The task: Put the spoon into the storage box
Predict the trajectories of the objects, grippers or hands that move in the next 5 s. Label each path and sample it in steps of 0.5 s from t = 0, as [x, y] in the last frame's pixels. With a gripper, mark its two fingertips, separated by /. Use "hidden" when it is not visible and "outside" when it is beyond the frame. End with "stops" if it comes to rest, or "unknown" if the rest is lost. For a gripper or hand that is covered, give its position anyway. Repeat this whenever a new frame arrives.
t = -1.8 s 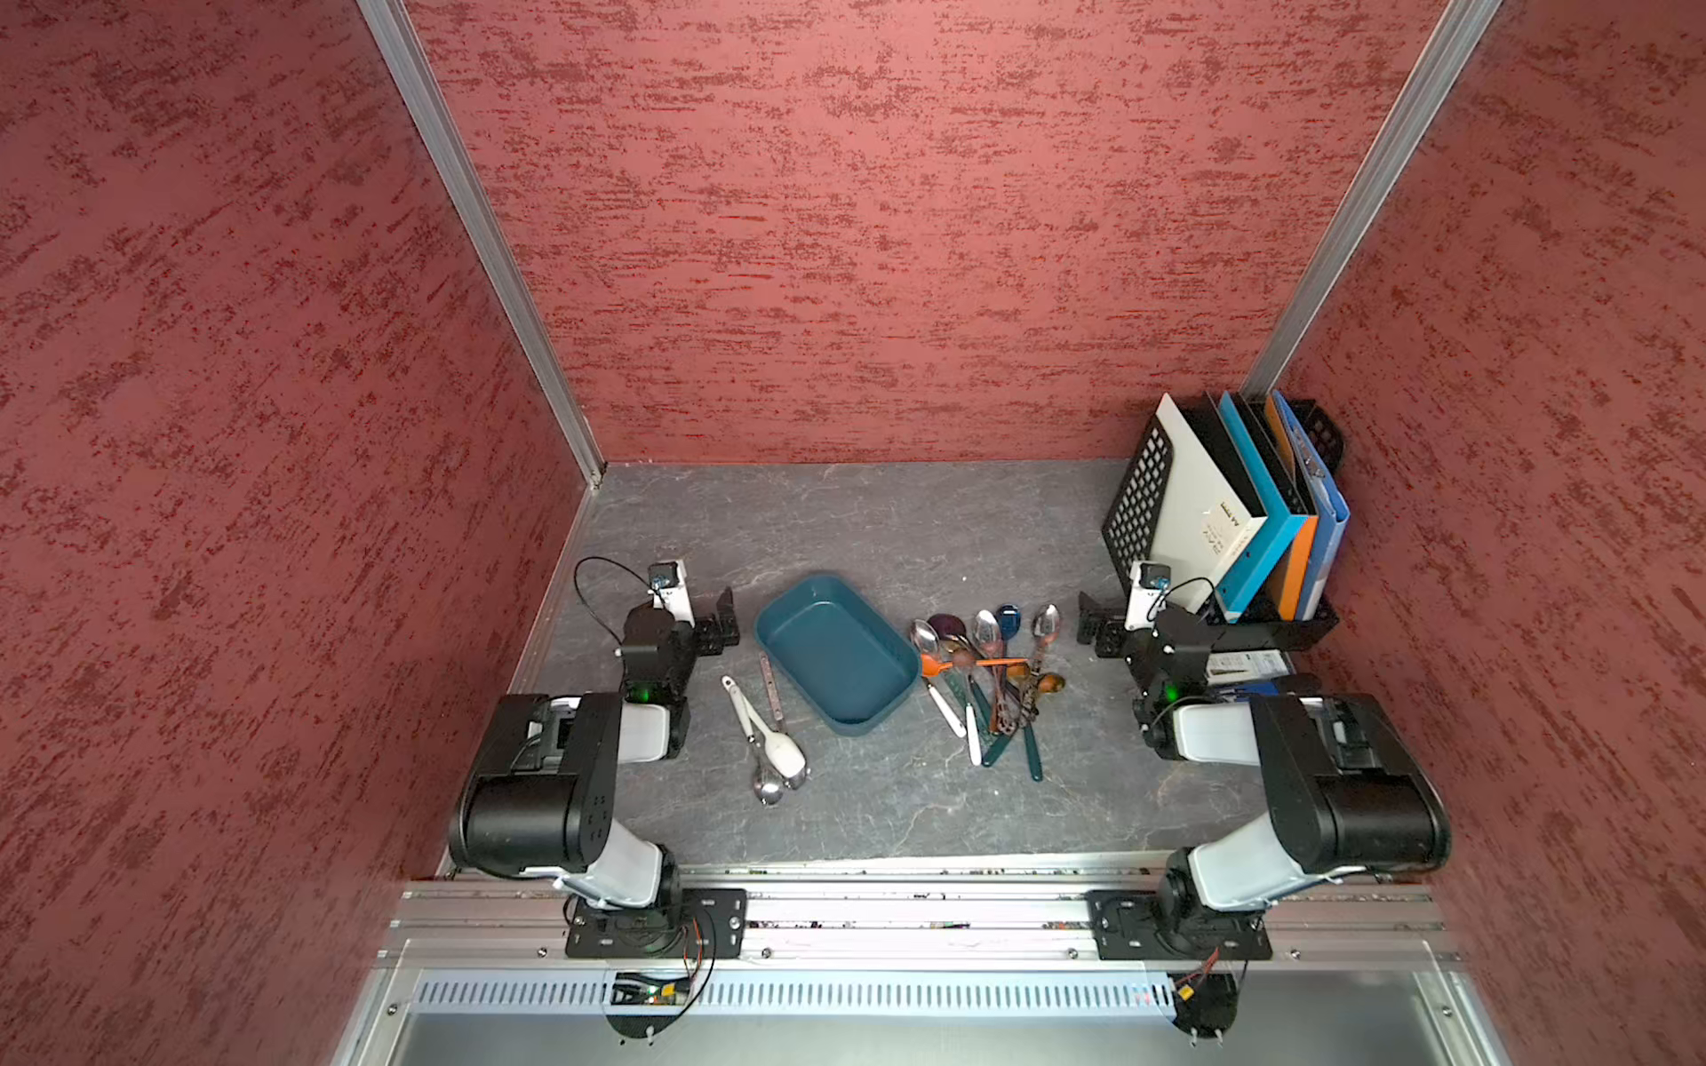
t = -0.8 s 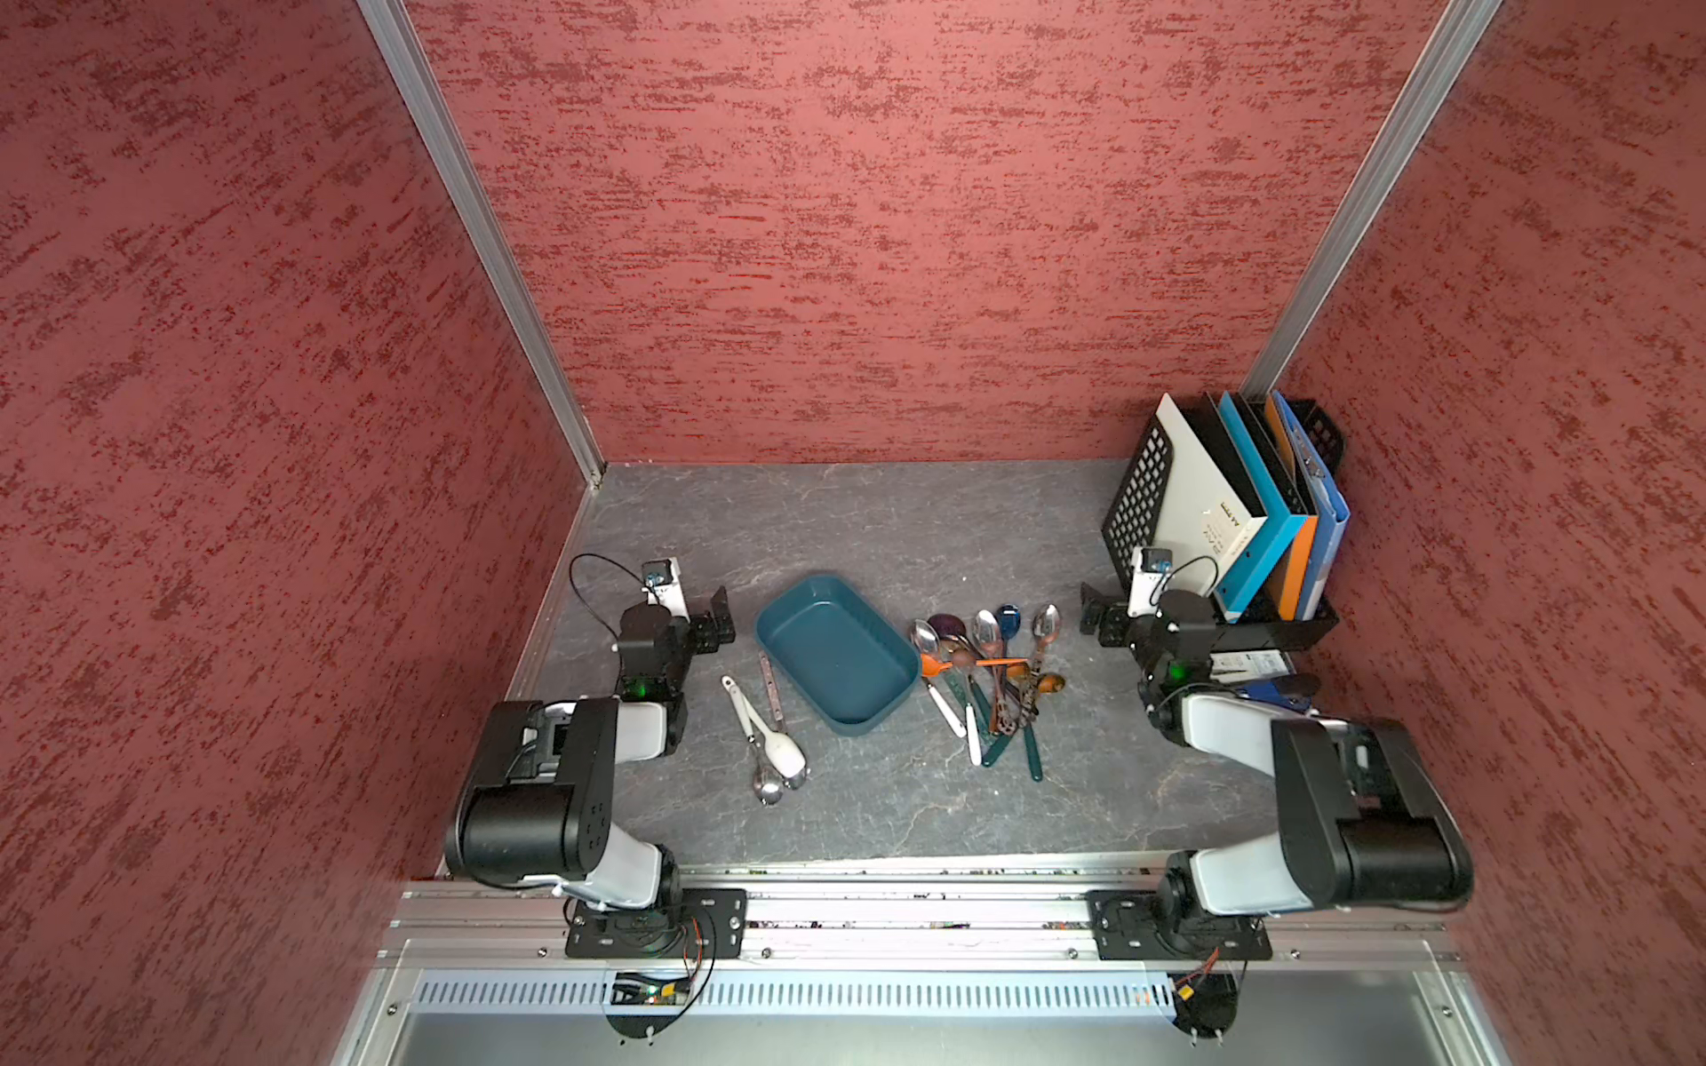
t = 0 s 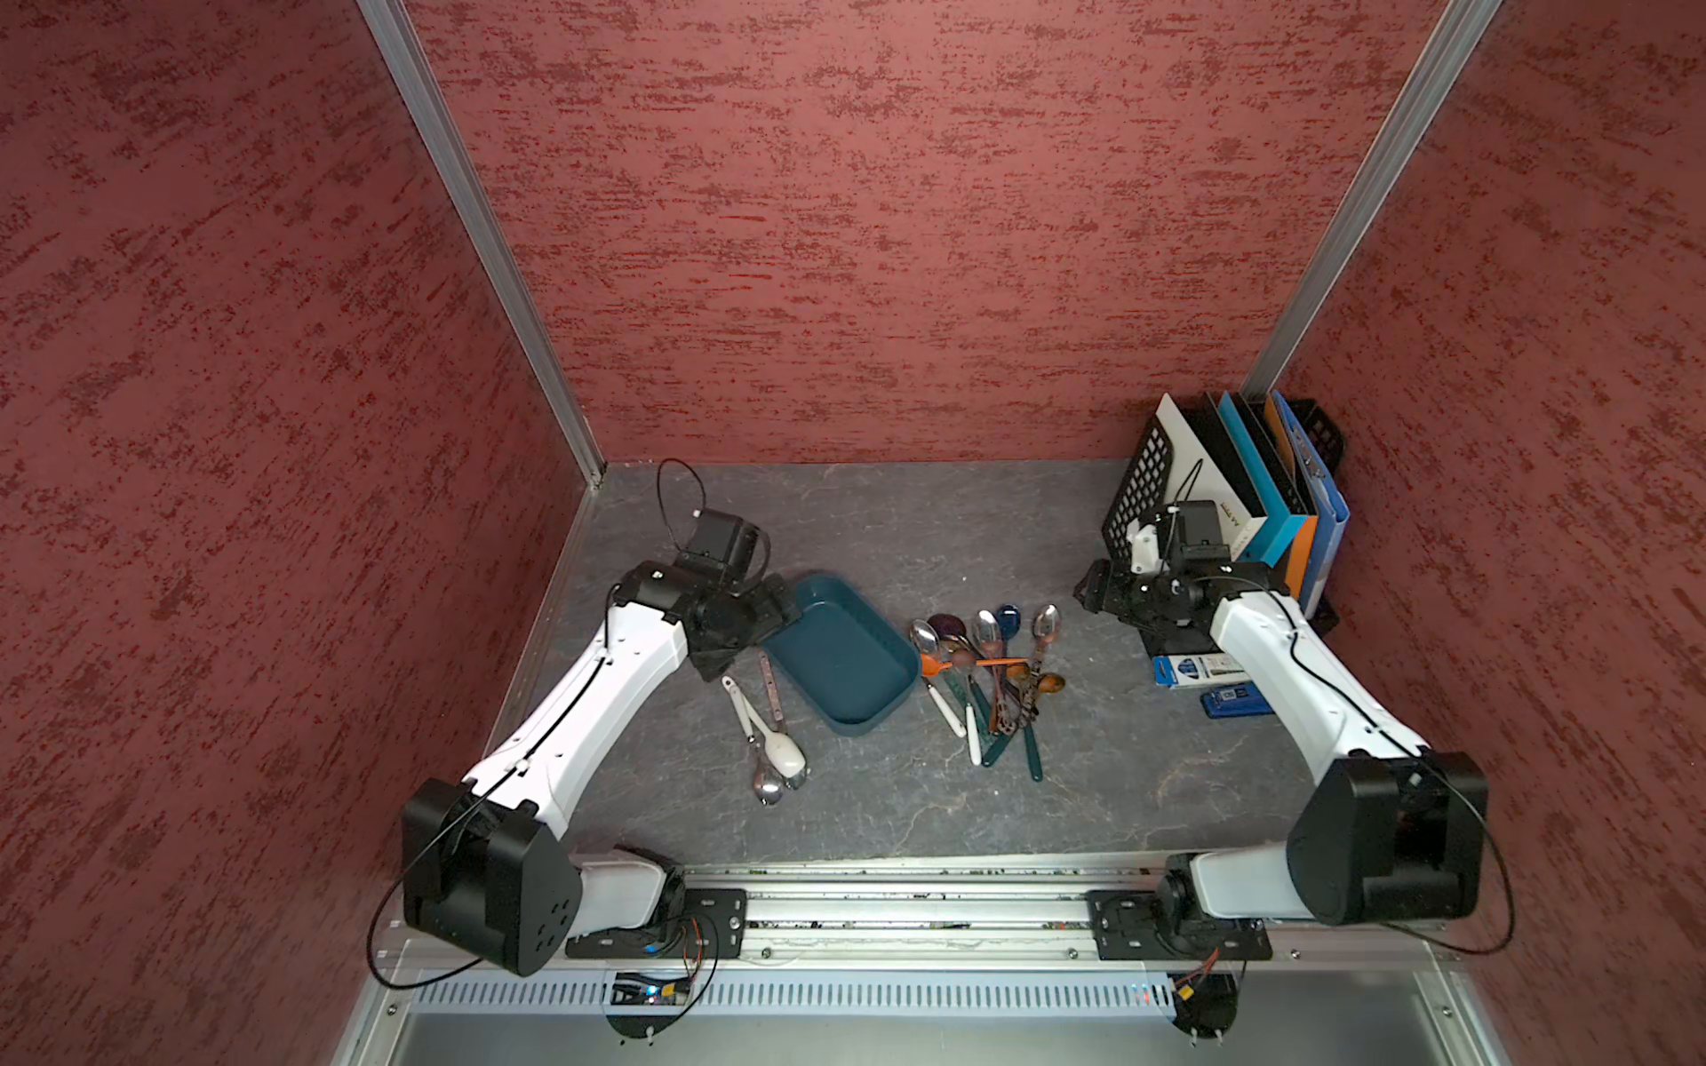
robot's left gripper: [734, 655]/[792, 614] [768, 710]/[810, 670] [792, 678]/[820, 654] [792, 676]/[815, 662] [793, 655]/[800, 652] [789, 647]/[794, 646] [775, 633]/[809, 628] [733, 641]/[773, 631] [737, 657]/[777, 646] [760, 671]/[799, 659] [791, 680]/[827, 670]
robot's right gripper: [1075, 593]/[1117, 608] [1044, 615]/[1084, 626] [1041, 624]/[1075, 633] [1042, 635]/[1075, 644] [1049, 660]/[1080, 671] [1049, 668]/[1073, 677] [1043, 659]/[1062, 665] [1032, 665]/[1049, 669] [1030, 669]/[1040, 672] [1031, 667]/[1037, 669] [1038, 646]/[1044, 647]

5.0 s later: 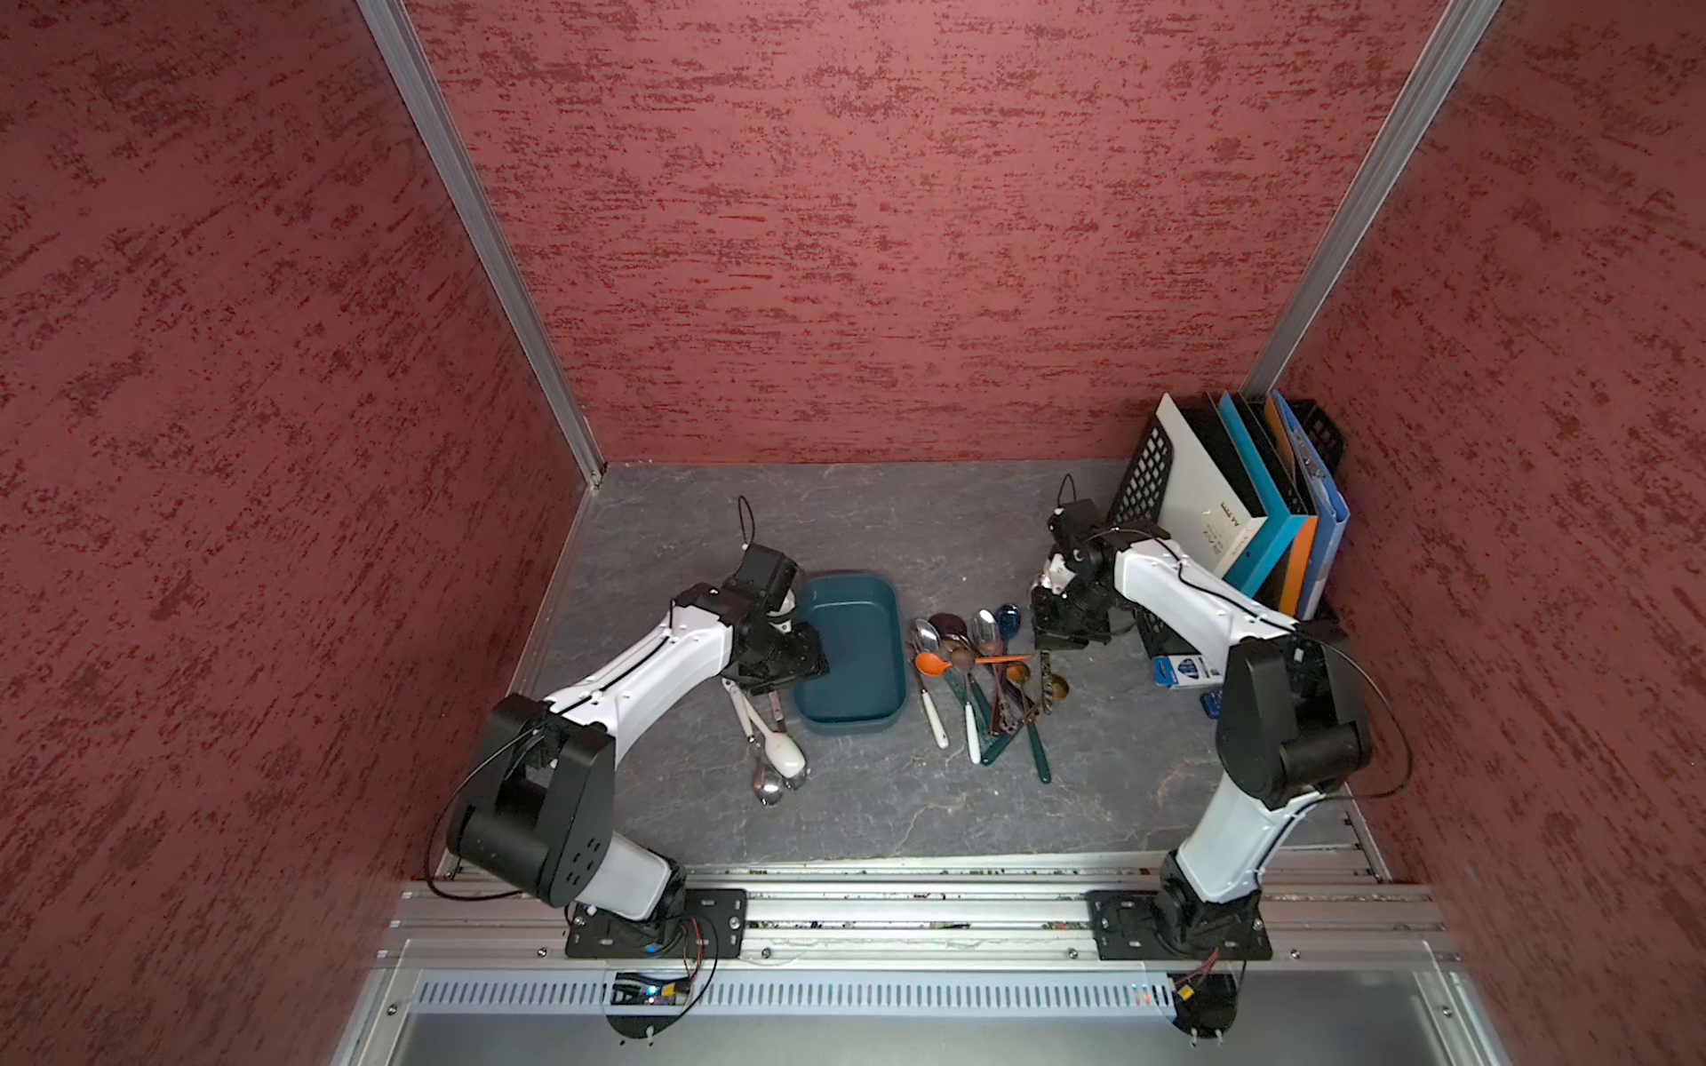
silver spoon with dark patterned handle: [1045, 645] [984, 612] [914, 597] [887, 629] [887, 644] stops
robot's left gripper: [791, 680]/[827, 670] [798, 685]/[835, 675] [733, 659]/[769, 638] [733, 679]/[770, 657] [735, 684]/[774, 664] [748, 695]/[791, 682] [769, 679]/[817, 669] [793, 678]/[836, 674] [776, 683]/[812, 677] [770, 672]/[813, 663] [741, 643]/[786, 630]
robot's right gripper: [1038, 646]/[1044, 647] [1028, 617]/[1035, 618] [918, 610]/[925, 610] [882, 635]/[889, 634] [880, 649]/[886, 649] [883, 656]/[891, 656] [873, 653]/[900, 650] [901, 637]/[928, 634] [952, 681]/[974, 680] [944, 691]/[963, 689] [938, 719]/[956, 717]

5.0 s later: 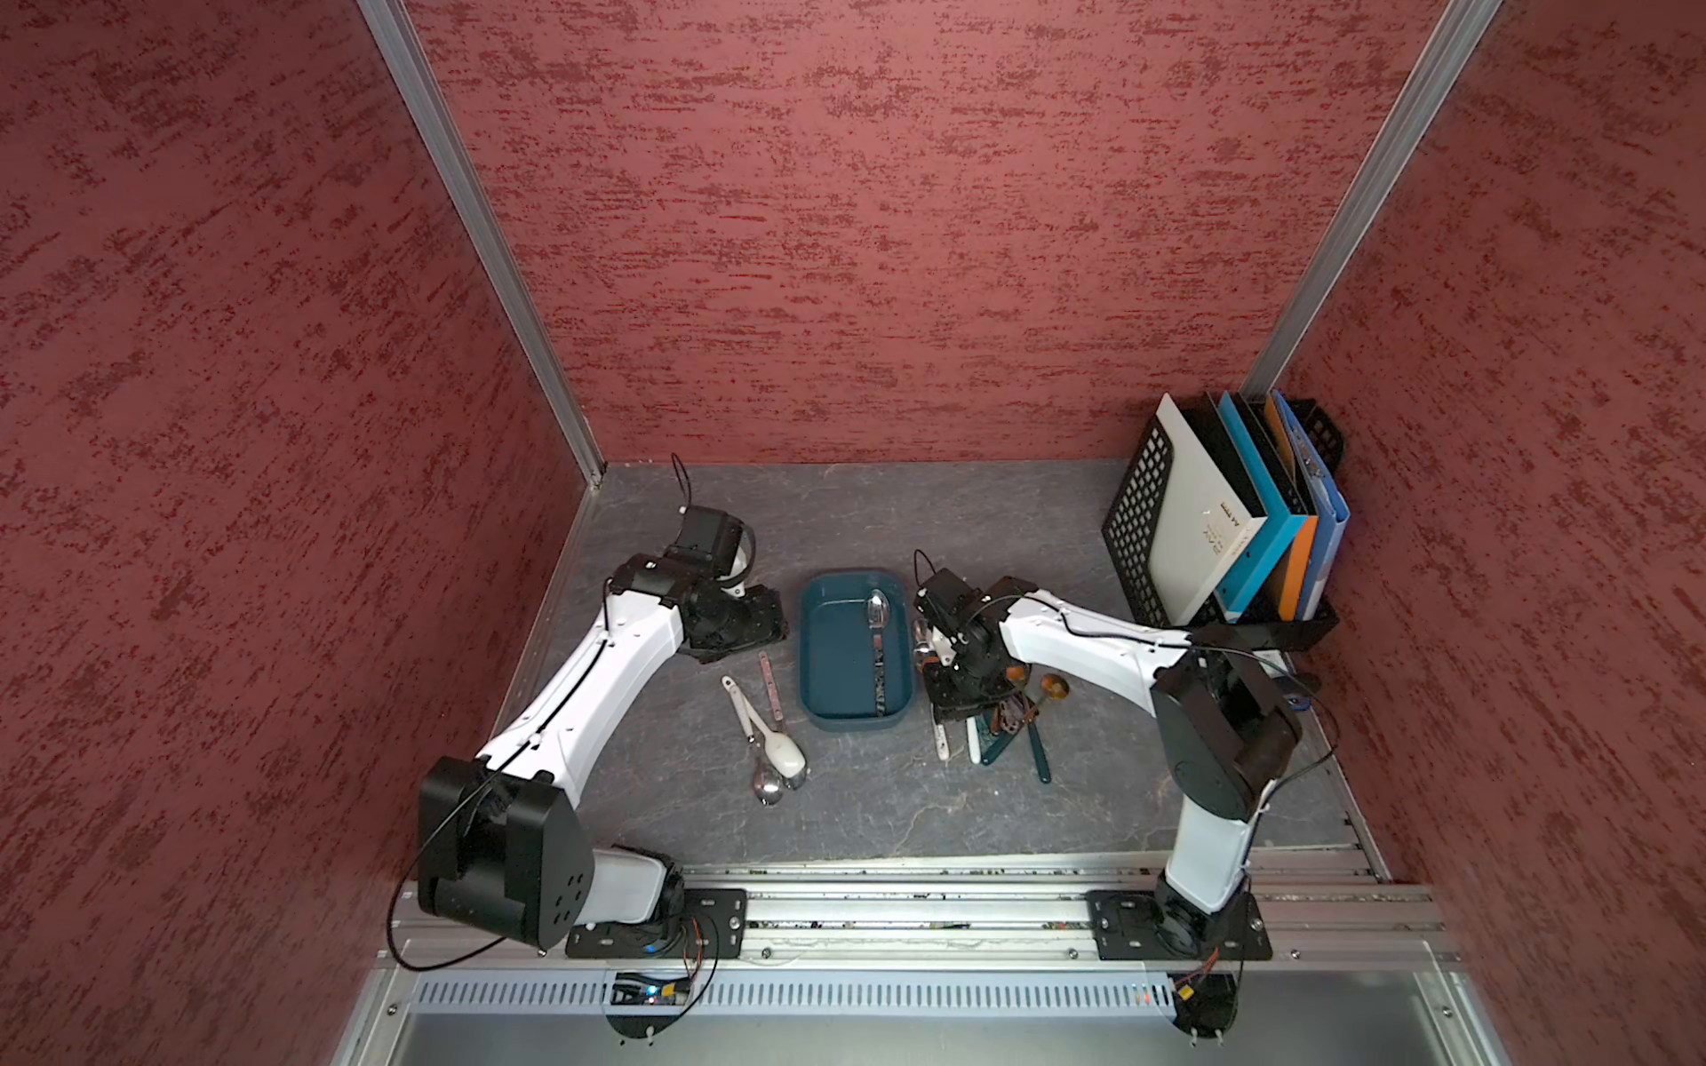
white-handled spoon: [936, 704] [936, 704] [934, 704] [931, 706] [937, 715] [919, 673] [890, 644] [867, 651] stops
robot's left gripper: [741, 643]/[786, 630] [716, 660]/[763, 646] [705, 672]/[754, 657] [701, 674]/[749, 657] [729, 672]/[777, 662] [753, 661]/[800, 651] [772, 661]/[816, 649] [797, 678]/[838, 668] [801, 679]/[842, 669] [766, 668]/[809, 656] [754, 650]/[799, 641]
robot's right gripper: [938, 719]/[956, 717] [932, 724]/[950, 721] [928, 722]/[940, 720] [931, 723]/[936, 722] [938, 735]/[944, 734] [950, 729]/[955, 728] [883, 651]/[888, 650] [871, 670]/[876, 670] [867, 674]/[872, 674] [869, 677]/[878, 677] [871, 660]/[892, 660]

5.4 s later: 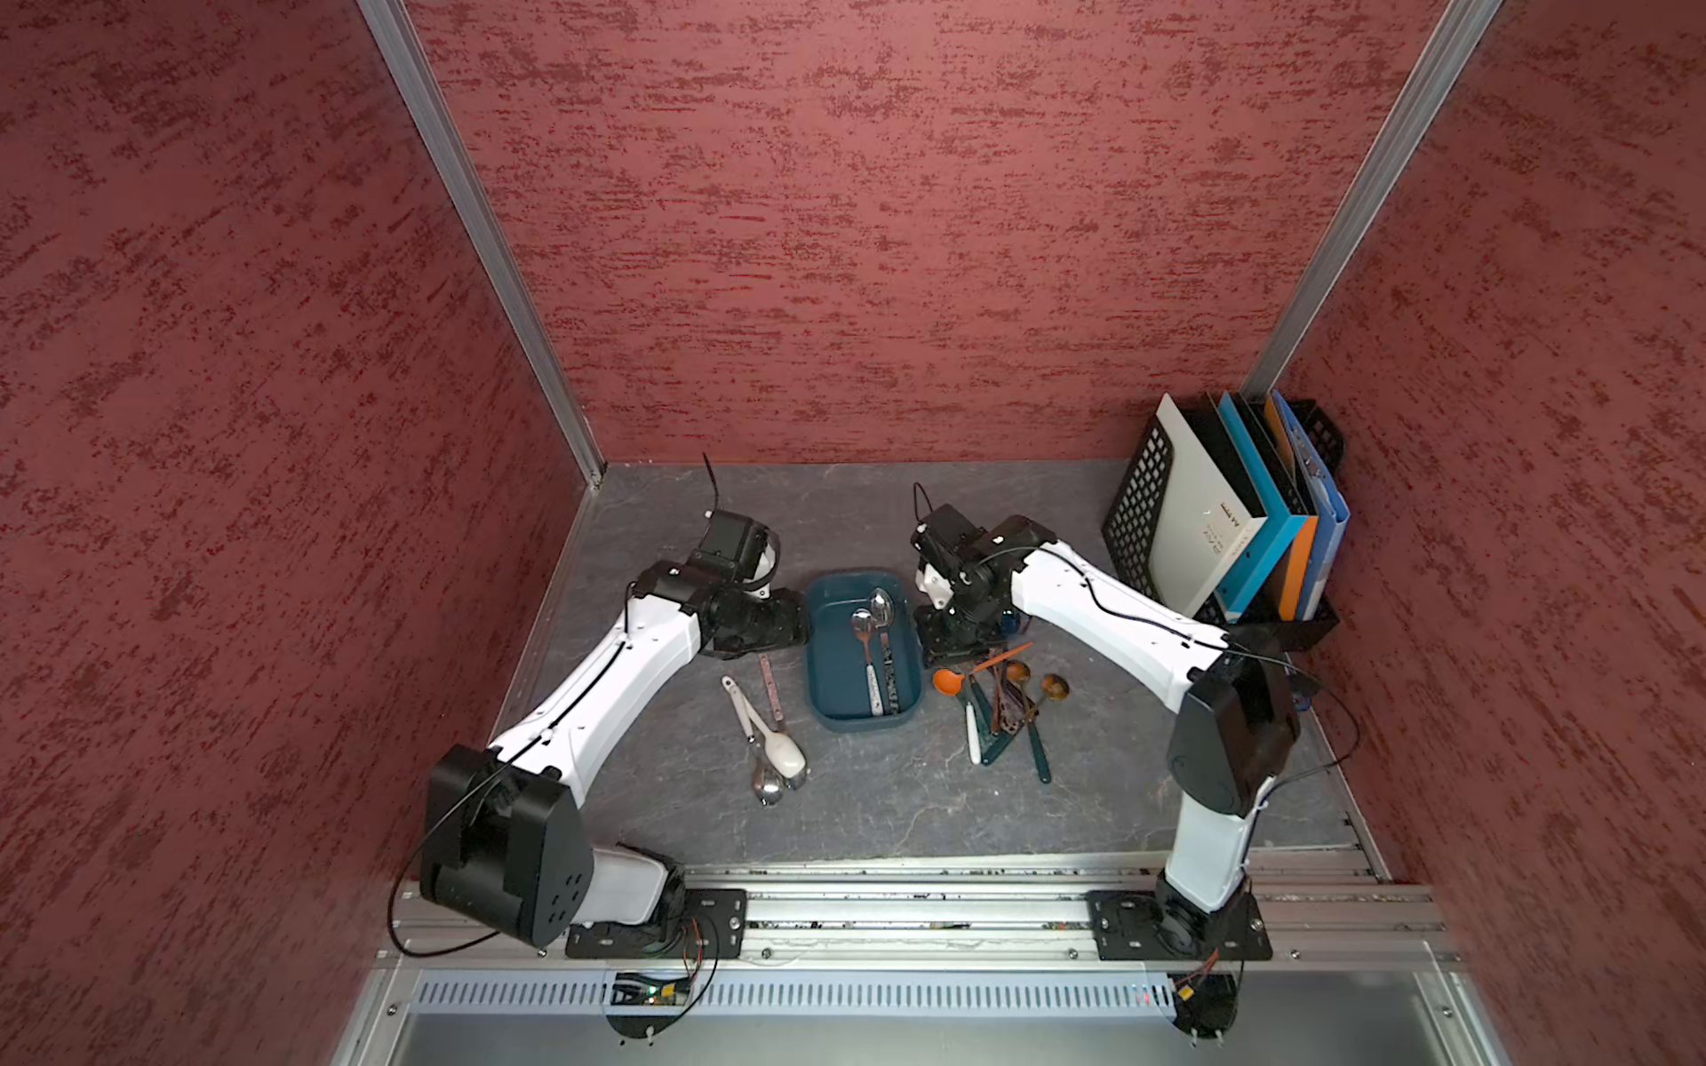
white-handled spoon: [968, 704] [968, 704] [967, 704] [966, 706] [971, 706] [968, 691] [937, 634] [894, 645] [885, 659] stops
robot's left gripper: [763, 639]/[811, 629] [777, 647]/[827, 637] [777, 650]/[828, 640] [774, 655]/[824, 645] [772, 657]/[823, 648] [772, 657]/[823, 646] [753, 660]/[797, 636] [743, 668]/[786, 643] [740, 675]/[783, 650] [737, 681]/[781, 657] [749, 660]/[798, 646]
robot's right gripper: [928, 662]/[944, 660] [959, 698]/[973, 697] [959, 704]/[971, 702] [965, 712]/[977, 710] [969, 712]/[974, 711] [967, 695]/[971, 695] [940, 637]/[944, 637] [889, 643]/[892, 643] [885, 663]/[888, 662] [884, 668]/[889, 668] [881, 654]/[906, 651]

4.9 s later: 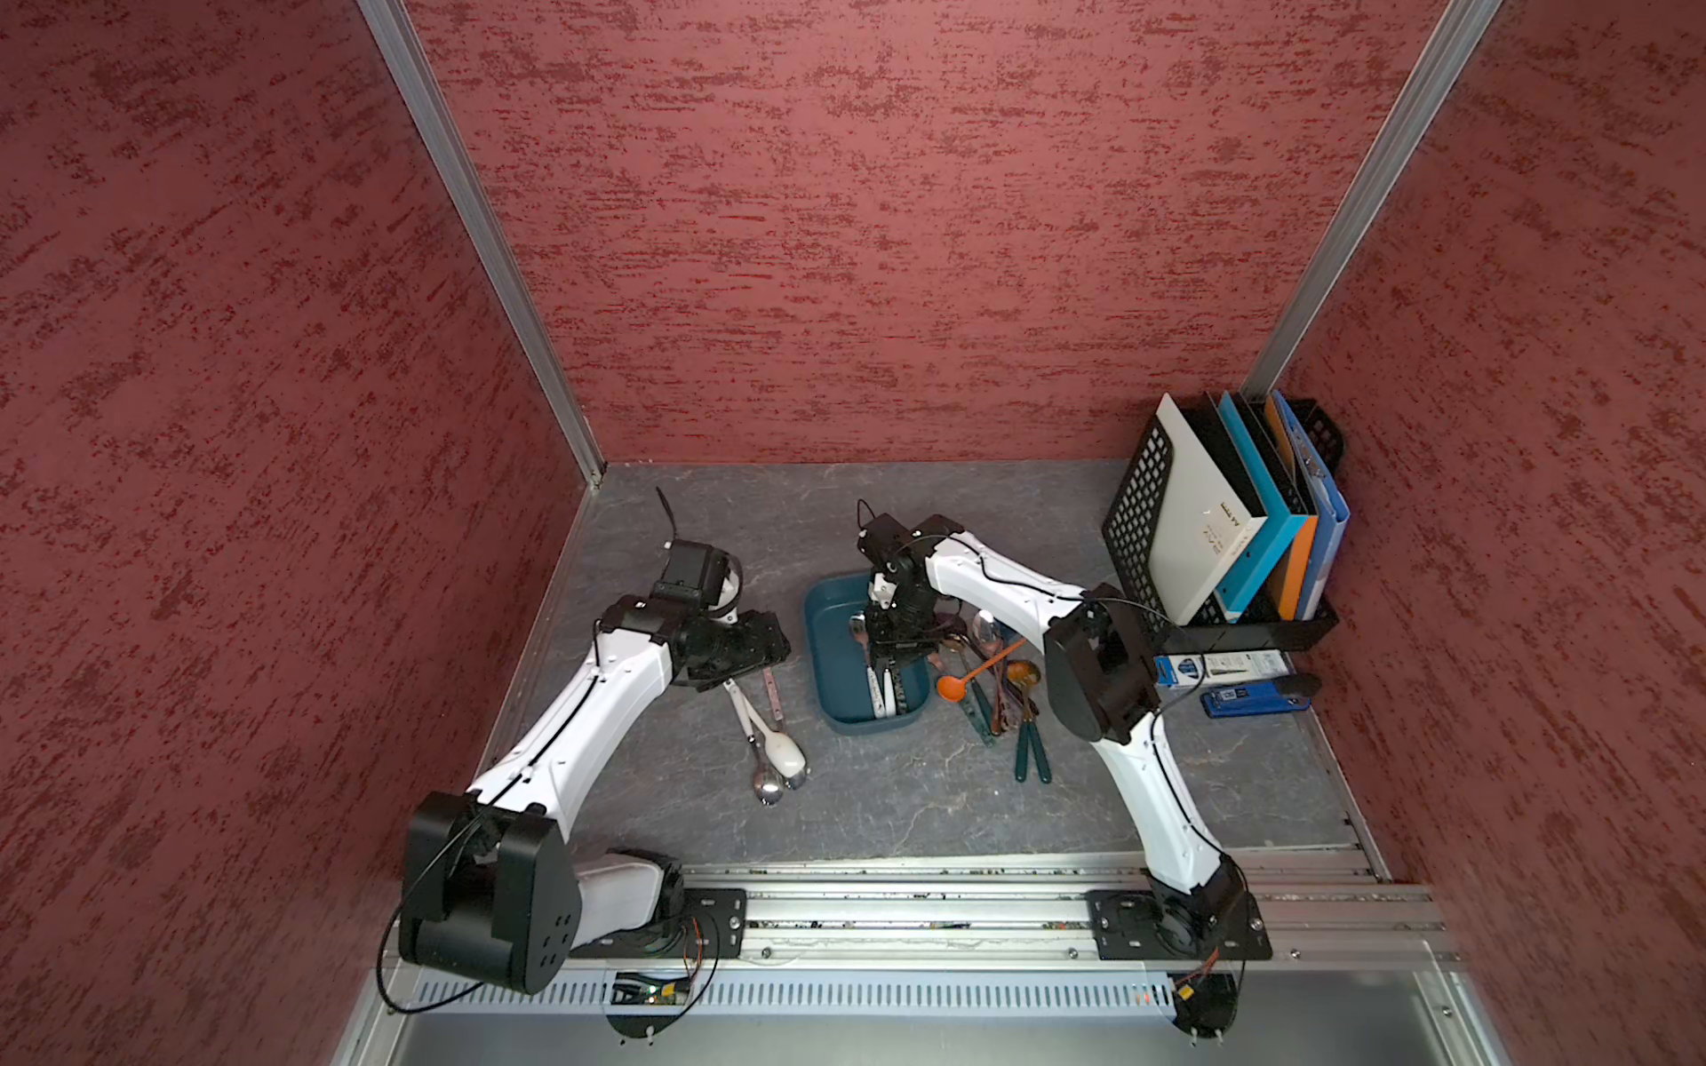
robot's left gripper: [739, 668]/[787, 649] [768, 650]/[820, 643] [777, 648]/[830, 643] [773, 651]/[827, 647] [763, 661]/[816, 655] stops
robot's right gripper: [877, 664]/[900, 662] [919, 631]/[943, 626] [964, 653]/[989, 654] [958, 662]/[986, 665] [963, 668]/[990, 672] [967, 673]/[985, 676] [976, 675]/[983, 677] [968, 672]/[987, 676] [979, 664]/[996, 668] [981, 658]/[988, 660] [981, 660]/[984, 661]

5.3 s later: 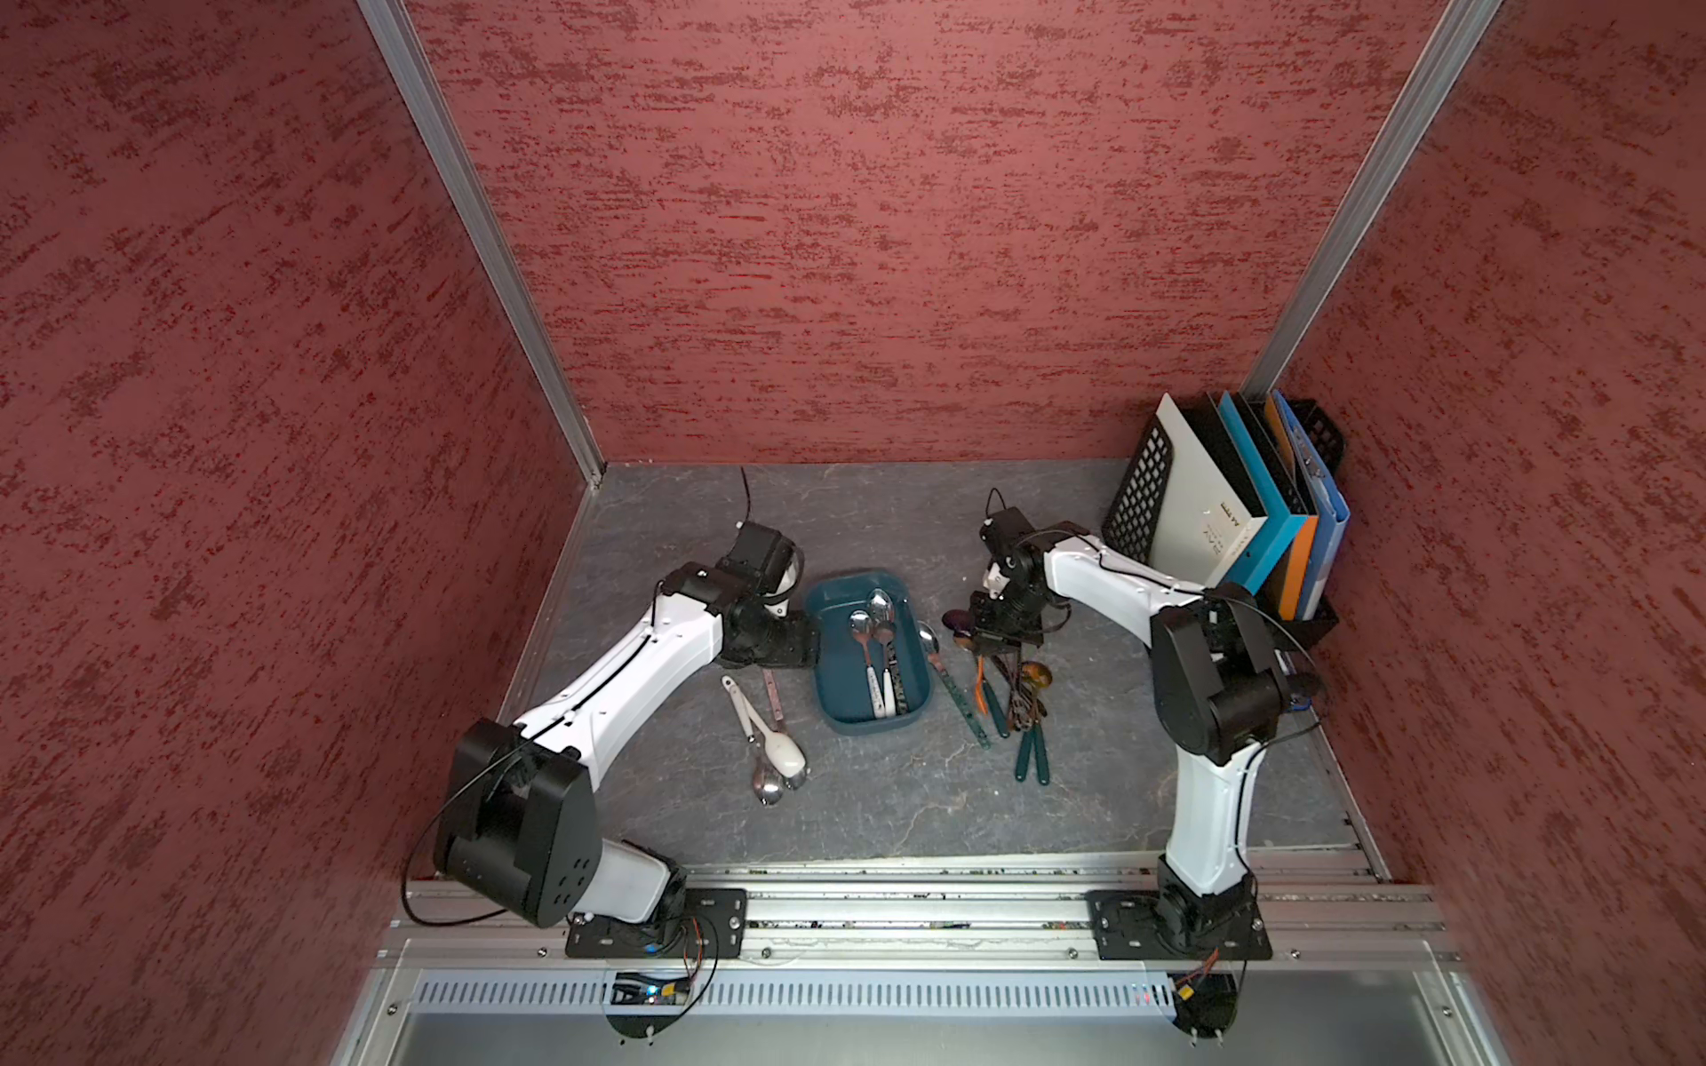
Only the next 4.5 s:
orange plastic spoon: [976, 672] [970, 661] [957, 666] [939, 705] [927, 731] [926, 744] [925, 752] [930, 745] [924, 752] [873, 642]
robot's left gripper: [764, 654]/[817, 655] [811, 627]/[857, 659] [866, 626]/[887, 680] [899, 626]/[904, 680] [899, 648]/[896, 696] [901, 666]/[894, 708] [903, 689]/[900, 702] [897, 701]/[896, 703] [885, 722]/[885, 725] [853, 674]/[855, 676]
robot's right gripper: [979, 652]/[982, 652] [970, 642]/[973, 643] [950, 646]/[952, 647] [927, 677]/[929, 679] [909, 708]/[911, 709] [905, 725]/[906, 726] [907, 730]/[909, 731] [896, 719]/[915, 727] [911, 635]/[937, 650] [969, 619]/[998, 625]

